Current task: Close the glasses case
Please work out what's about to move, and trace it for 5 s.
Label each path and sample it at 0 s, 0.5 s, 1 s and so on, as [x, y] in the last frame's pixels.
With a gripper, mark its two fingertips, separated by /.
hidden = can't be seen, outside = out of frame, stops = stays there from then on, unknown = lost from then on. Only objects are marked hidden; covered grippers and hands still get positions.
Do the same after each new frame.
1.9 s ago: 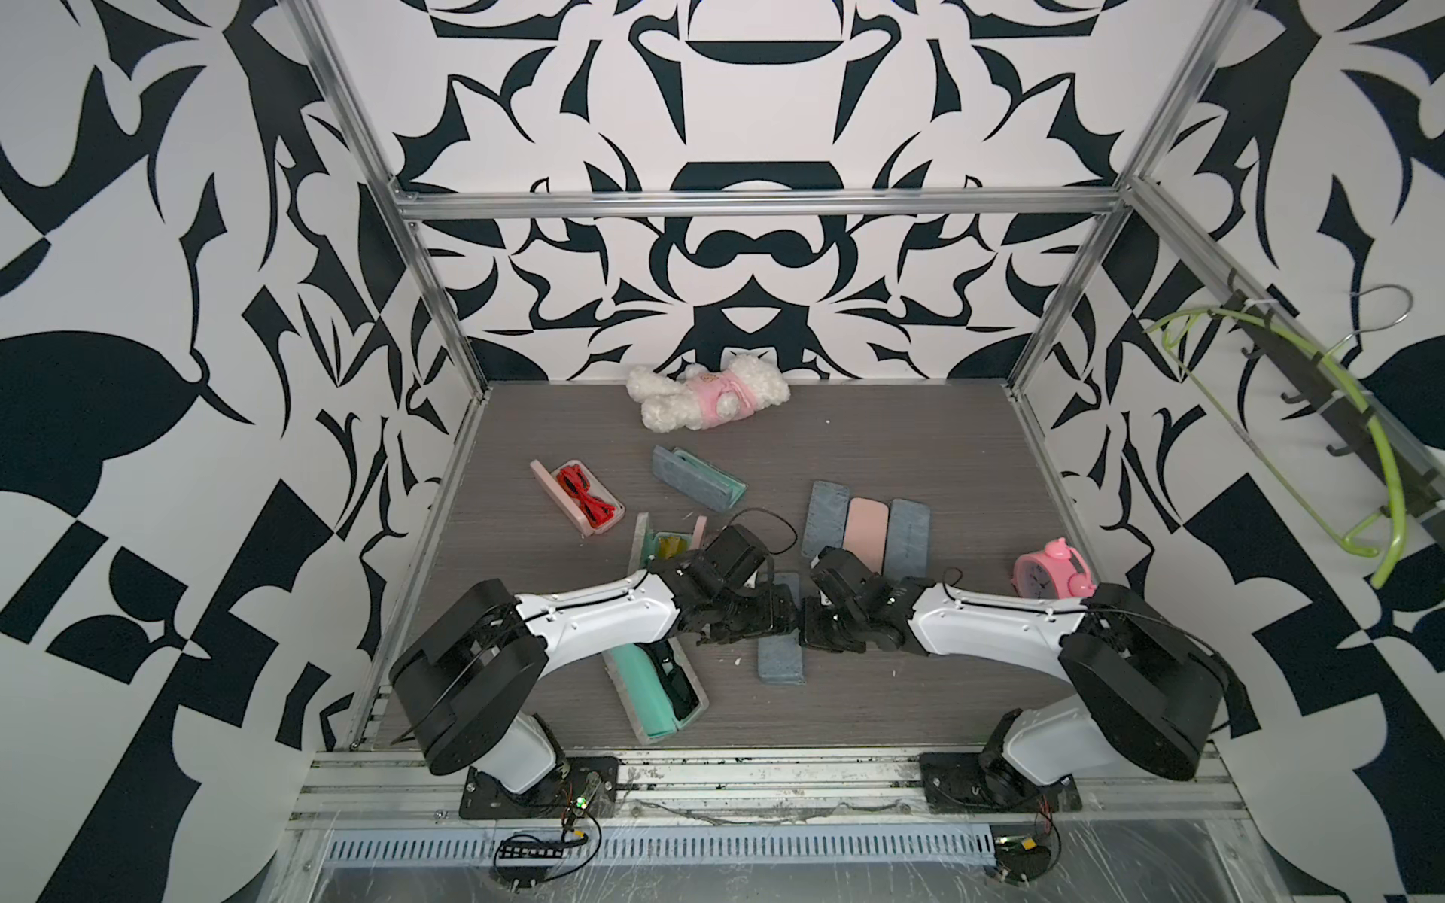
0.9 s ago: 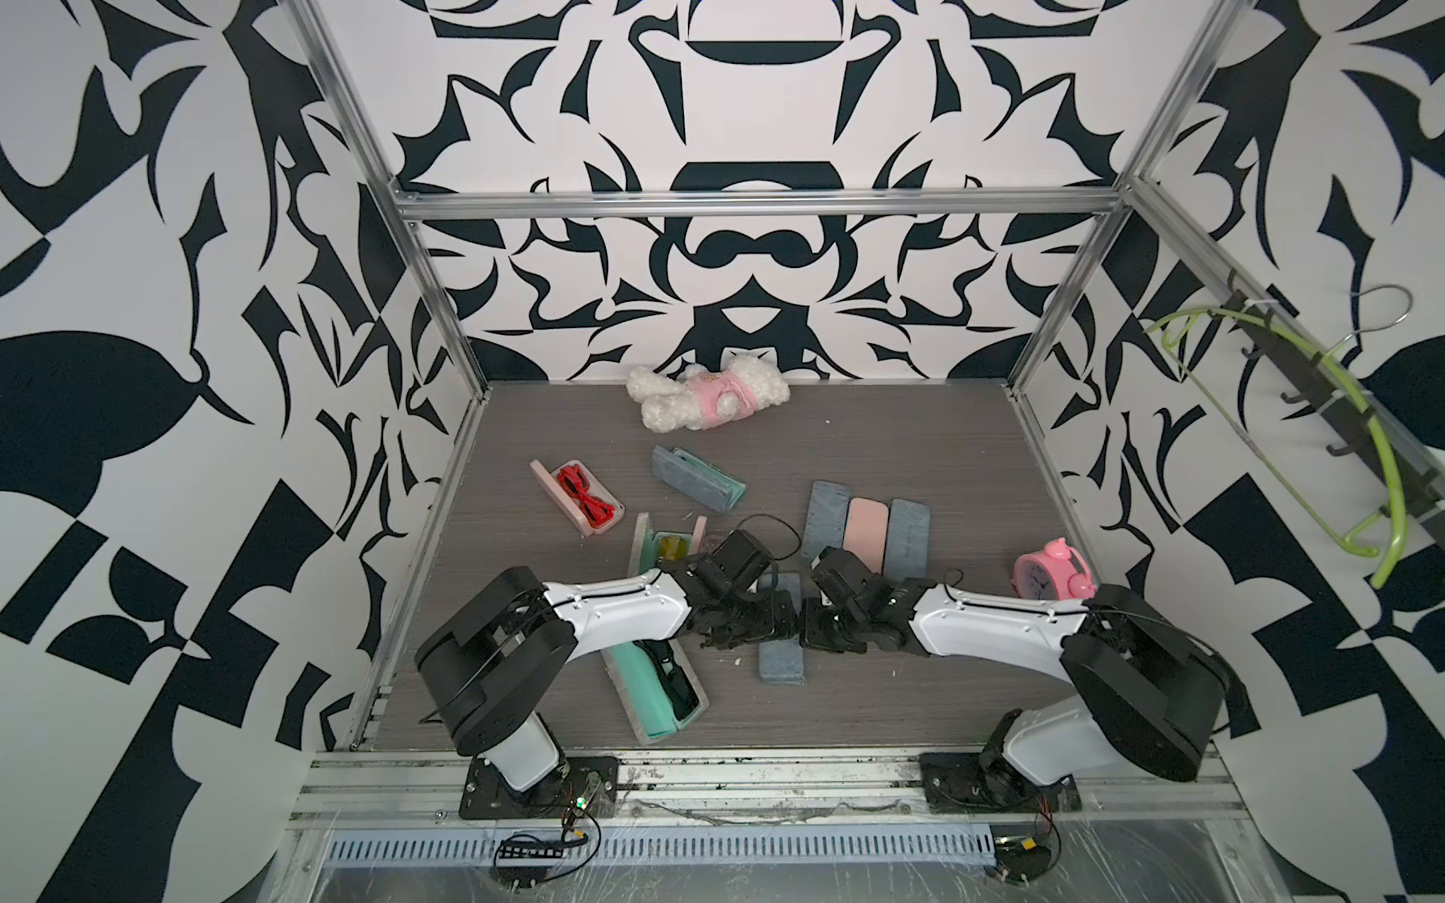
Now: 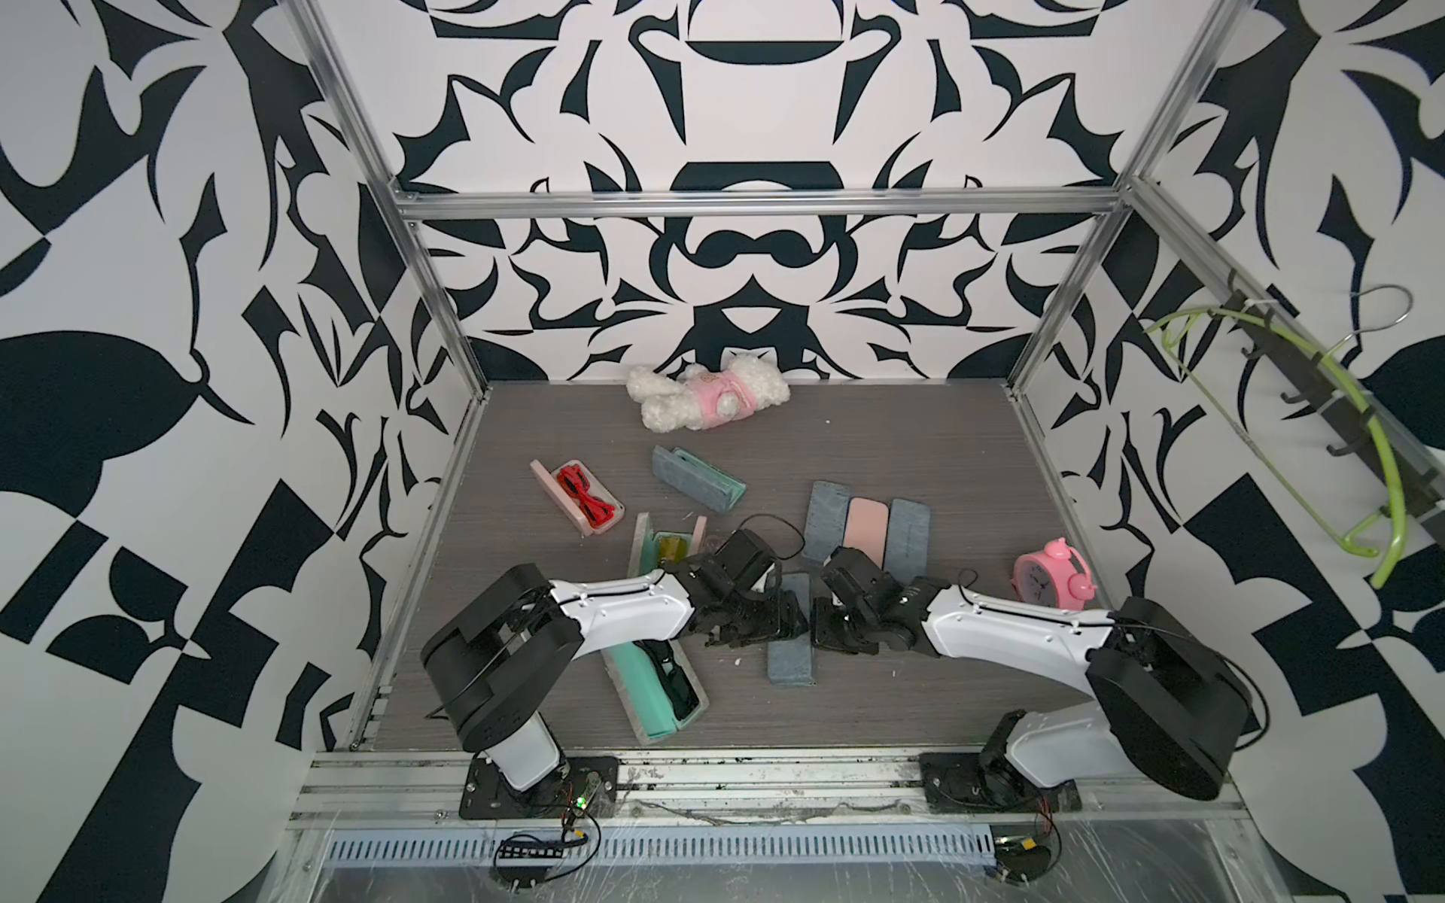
left gripper: [804, 625]/[792, 596] [811, 623]/[797, 594] [815, 623]/[802, 594] [816, 618]/[803, 589] [818, 607]/[809, 577] [822, 605]/[813, 576] [824, 607]/[815, 578] [828, 609]/[819, 579] [832, 610]/[823, 579] [812, 600]/[810, 569] [769, 591]/[778, 561]
right gripper: [813, 643]/[815, 607] [822, 641]/[824, 605] [826, 634]/[833, 605] [825, 633]/[833, 605] [822, 630]/[831, 603] [823, 630]/[832, 603] [826, 630]/[835, 603] [832, 623]/[845, 600] [834, 619]/[850, 599] [821, 633]/[832, 607] [798, 651]/[812, 623]

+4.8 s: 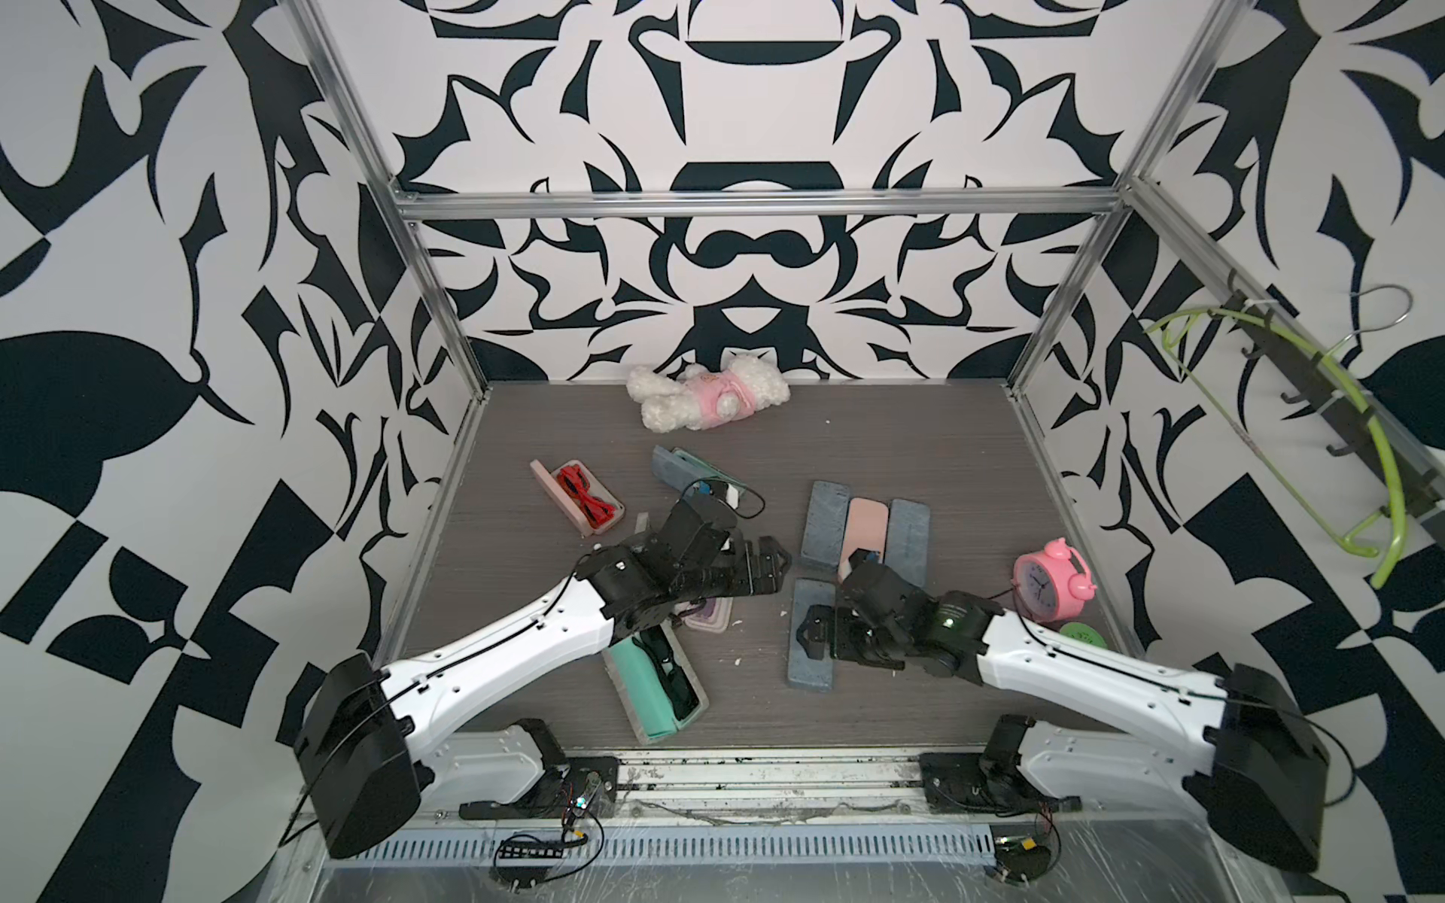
grey glasses case: [813, 634] [811, 634] [812, 633] [823, 620] [875, 575] [961, 558] [960, 573] [953, 555] [945, 544] [935, 537] [932, 540]
left gripper: [779, 585]/[788, 555] [753, 601]/[762, 569] [736, 612]/[745, 578] [737, 612]/[746, 578] [739, 614]/[748, 581] [741, 614]/[750, 583] [743, 616]/[752, 585] [743, 616]/[752, 585] [738, 614]/[747, 582] stops
right gripper: [804, 652]/[806, 616] [790, 648]/[821, 634] [783, 645]/[834, 645] [795, 634]/[847, 634] [847, 589]/[898, 594] [938, 564]/[986, 577] [932, 571]/[984, 585] [930, 553]/[980, 564] [920, 544]/[970, 555] stops

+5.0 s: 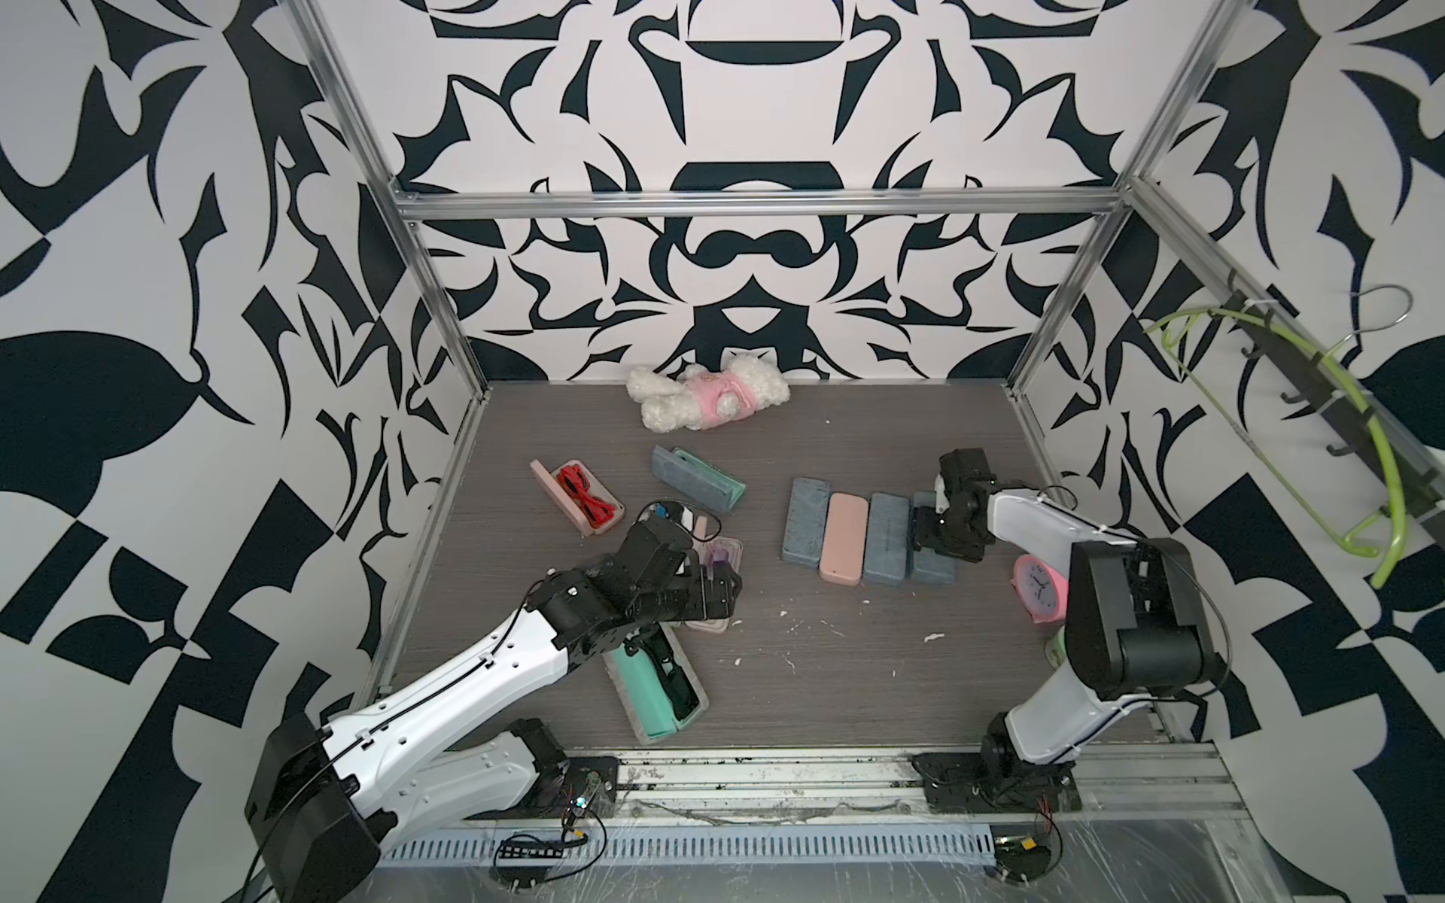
pink case with purple glasses: [711, 580] [711, 580] [711, 580] [711, 580] [711, 580] [711, 580] [709, 580] [715, 584] [729, 594] [747, 610] [750, 612]
left gripper: [731, 612]/[741, 580] [721, 615]/[730, 583] [711, 617]/[720, 586] [702, 605]/[711, 577] [695, 583]/[704, 558] [690, 578]/[699, 553] [686, 583]/[697, 558] [684, 586]/[695, 561] [691, 590]/[703, 567] [711, 598]/[725, 582] [718, 598]/[731, 585]
right gripper: [912, 537]/[964, 549] [906, 536]/[954, 549] [899, 535]/[944, 549] [848, 566]/[885, 581] [762, 607]/[780, 605] [721, 601]/[725, 568] [722, 598]/[724, 564] [723, 599]/[724, 565] [737, 608]/[737, 575] [754, 625]/[754, 594] [758, 630]/[758, 596]

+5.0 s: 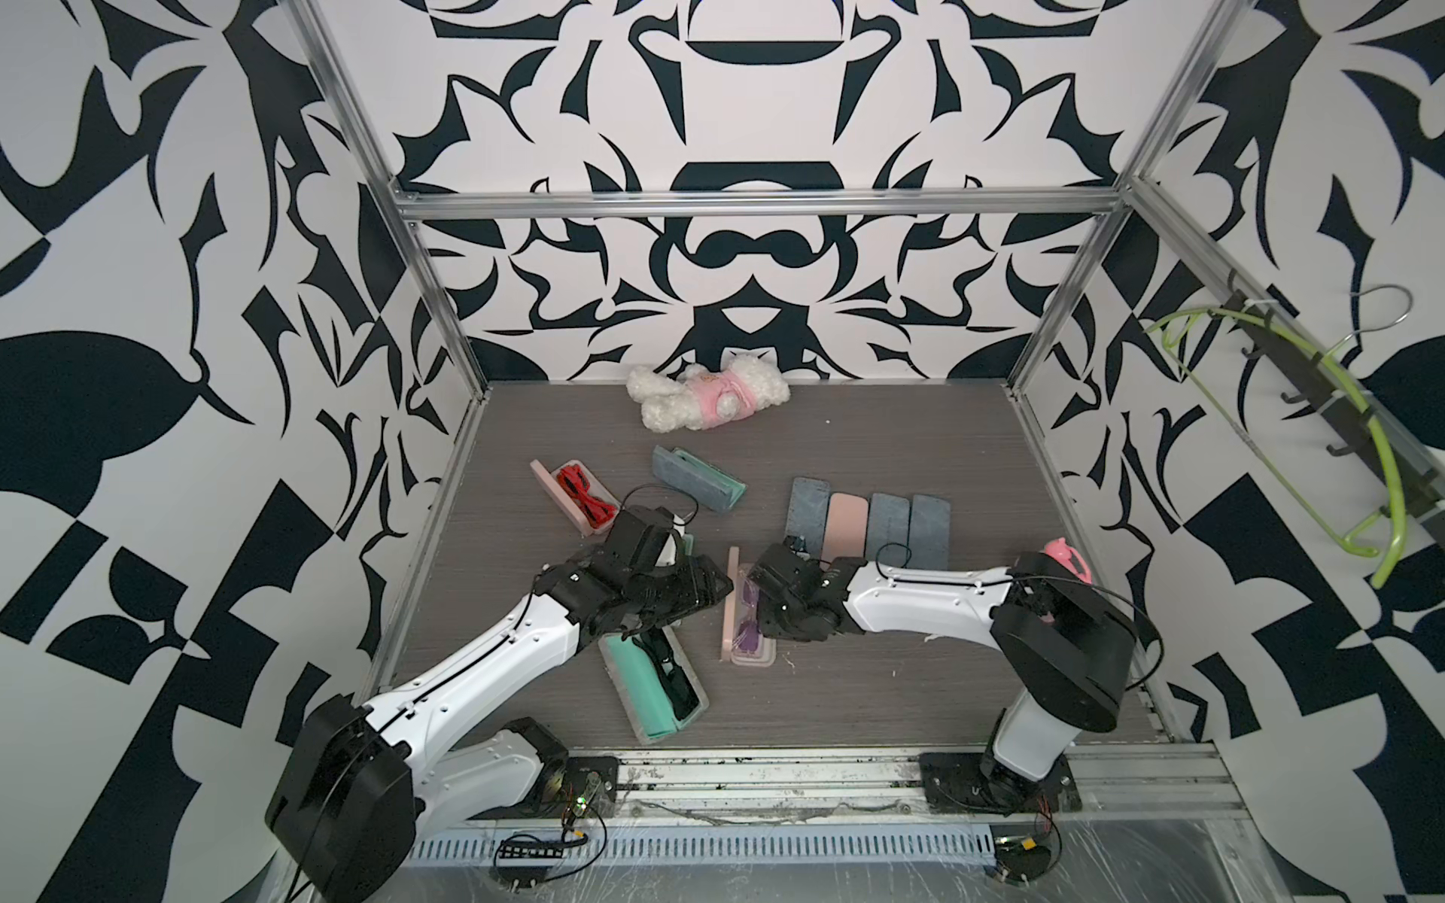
left gripper: [718, 598]/[731, 585] [717, 597]/[730, 584] [715, 597]/[728, 583] [714, 596]/[727, 582] [716, 598]/[729, 585] [721, 606]/[735, 592] [726, 617]/[739, 603] [735, 622]/[748, 609] [747, 627]/[759, 614] [759, 632]/[770, 621] [770, 607]/[752, 573]
right gripper: [759, 630]/[759, 596] [763, 628]/[768, 597] [768, 627]/[777, 597] stops

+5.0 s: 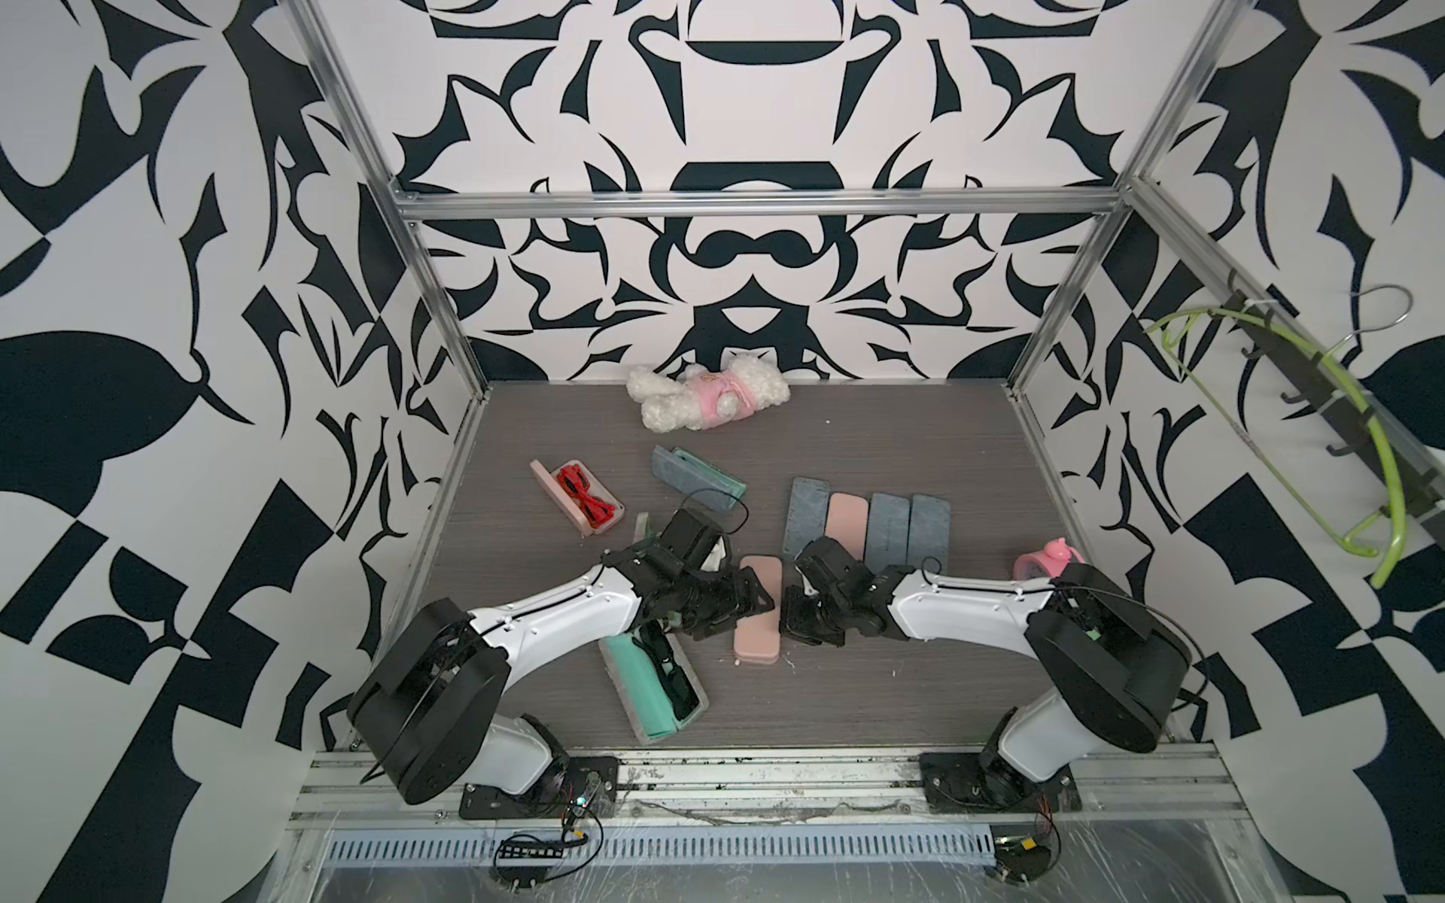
left gripper: [770, 607]/[752, 573] [777, 596]/[768, 564] [770, 605]/[761, 571] [770, 600]/[761, 566] [775, 608]/[766, 575] [781, 614]/[772, 583] [783, 601]/[774, 569] [755, 562]/[756, 534] [713, 556]/[722, 529] [689, 565]/[698, 535] [689, 567]/[695, 537]
right gripper: [781, 630]/[788, 598] [779, 630]/[786, 598] [779, 630]/[786, 598] [779, 630]/[786, 598] [780, 630]/[787, 598] [788, 619]/[803, 605] [794, 605]/[816, 613] [767, 616]/[792, 620] [749, 623]/[788, 625] stops

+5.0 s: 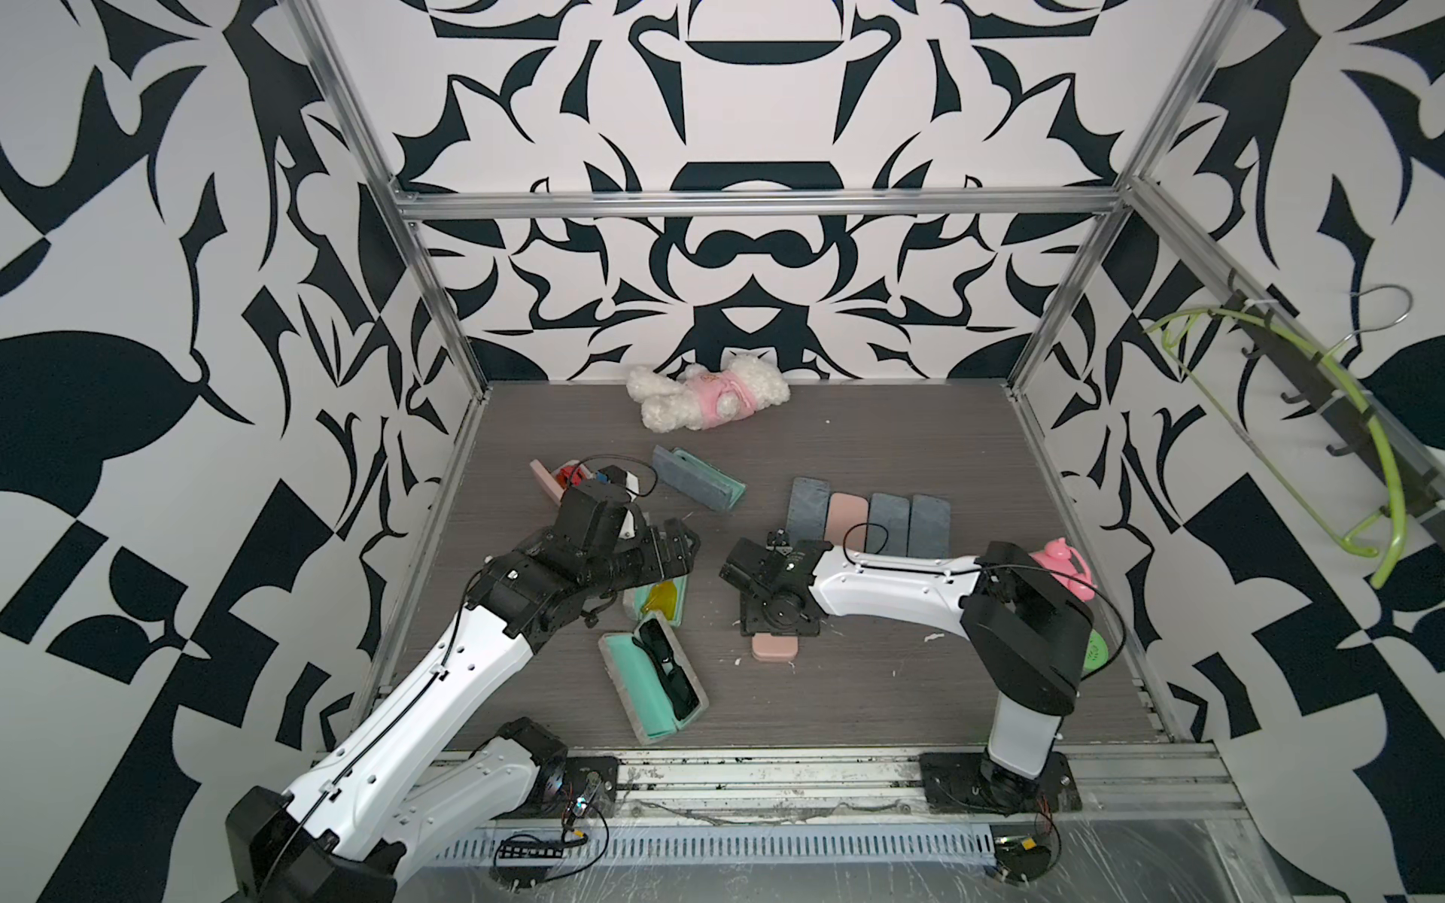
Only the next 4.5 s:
pink case with purple glasses: [774, 610] [820, 560] [938, 541] [980, 548] [979, 552] stops
left gripper: [689, 567]/[695, 537] [692, 567]/[698, 539] [701, 567]/[710, 541] [709, 567]/[718, 542] [711, 567]/[720, 542] [710, 568]/[719, 543] [682, 552]/[675, 519] [665, 546]/[653, 512] stops
right gripper: [747, 625]/[799, 625] [795, 573]/[845, 579] [912, 543]/[963, 558] [953, 543]/[1005, 559] [952, 546]/[1004, 562] [946, 543]/[999, 560] [944, 534]/[995, 553] [869, 549]/[909, 564] [794, 575]/[822, 584] [770, 581]/[795, 588]

